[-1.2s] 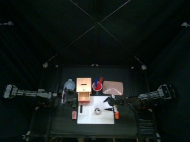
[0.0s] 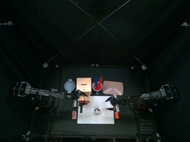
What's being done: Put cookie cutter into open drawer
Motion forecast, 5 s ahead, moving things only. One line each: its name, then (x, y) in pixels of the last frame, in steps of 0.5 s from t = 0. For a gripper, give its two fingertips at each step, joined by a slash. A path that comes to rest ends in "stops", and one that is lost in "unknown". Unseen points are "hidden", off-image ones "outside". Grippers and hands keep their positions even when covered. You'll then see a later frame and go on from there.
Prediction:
robot's left gripper: (88, 98)/(87, 106) (95, 103)/(94, 110) (97, 107)/(96, 114) (99, 107)/(98, 114) (99, 108)/(98, 113) (98, 107)/(98, 111) (92, 98)/(92, 102) (85, 93)/(85, 97) stops
robot's right gripper: (107, 109)/(106, 102) (109, 108)/(108, 101) (109, 108)/(108, 101) (110, 108)/(109, 101) stops

